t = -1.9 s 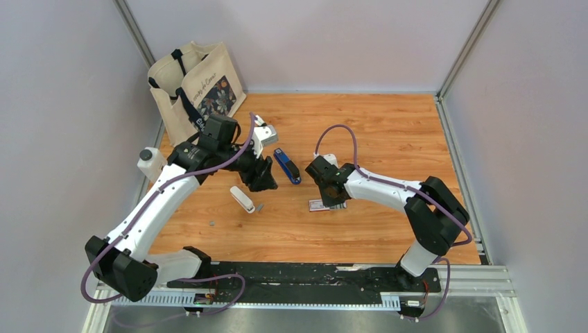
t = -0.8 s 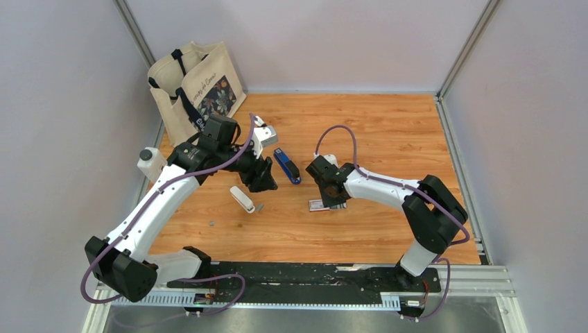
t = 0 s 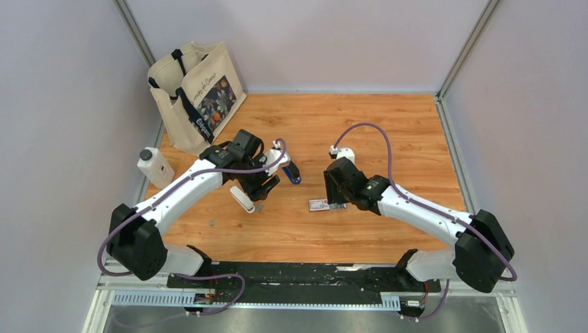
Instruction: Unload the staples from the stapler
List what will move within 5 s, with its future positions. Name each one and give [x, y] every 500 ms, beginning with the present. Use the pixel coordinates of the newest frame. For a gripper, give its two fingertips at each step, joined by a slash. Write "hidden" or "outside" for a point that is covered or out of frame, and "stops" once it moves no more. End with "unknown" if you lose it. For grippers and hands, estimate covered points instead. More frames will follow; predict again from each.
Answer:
small grey staple strip: [260, 208] hidden hidden [260, 208] [262, 211] [291, 175] [305, 162] stops
robot's left gripper: [258, 184]/[266, 198] [257, 196]/[264, 209] [259, 200]/[267, 211] [261, 204]/[265, 210] [264, 208]/[264, 209] [294, 173]/[294, 173] [307, 153]/[307, 153] [308, 147]/[308, 147] [307, 151]/[307, 151] stops
robot's right gripper: [329, 195]/[341, 193] [331, 199]/[345, 197] [332, 199]/[346, 197] [333, 198]/[346, 196] [334, 198]/[347, 196] [327, 188]/[342, 185] [313, 173]/[326, 165] [307, 168]/[316, 160] [305, 156]/[312, 151] [301, 155]/[306, 151] [300, 162]/[304, 159]

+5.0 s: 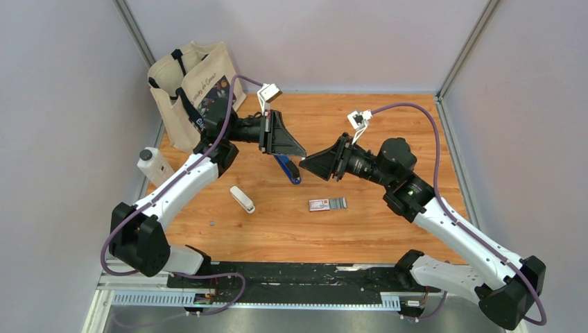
small grey staple strip: [303, 159] [303, 159] [302, 160] [313, 172] hidden hidden hidden hidden hidden hidden hidden
robot's left gripper: [306, 152]/[306, 152] [306, 154]/[306, 154] [306, 155]/[305, 156] [293, 143]/[300, 150] [275, 166]/[285, 175] [274, 170]/[284, 180] stops
robot's right gripper: [300, 162]/[304, 159] [301, 160]/[303, 159] [301, 161]/[302, 161] [312, 177]/[314, 176] [332, 200]/[335, 200] [337, 204]/[339, 203] stops

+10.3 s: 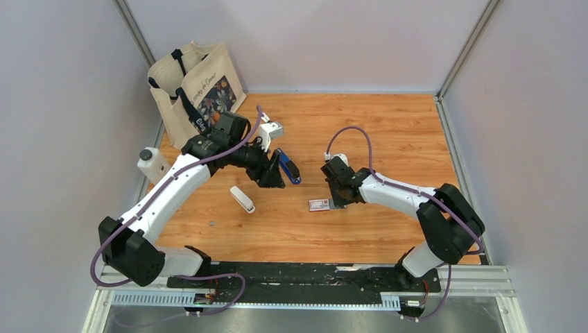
robot's left gripper: [276, 175]/[285, 185] [276, 175]/[285, 185] [277, 175]/[285, 186] [286, 189]/[291, 203] [292, 196]/[296, 209] [300, 195]/[303, 208] [305, 197]/[308, 210] stops
robot's right gripper: [339, 201]/[341, 201] [337, 202]/[342, 201] [338, 199]/[344, 198] [352, 197]/[357, 198] [346, 200]/[349, 202] [343, 200]/[346, 202] [342, 201]/[344, 202] [339, 202]/[340, 203] [329, 202]/[331, 203] [326, 201]/[329, 202] [323, 200]/[330, 204]

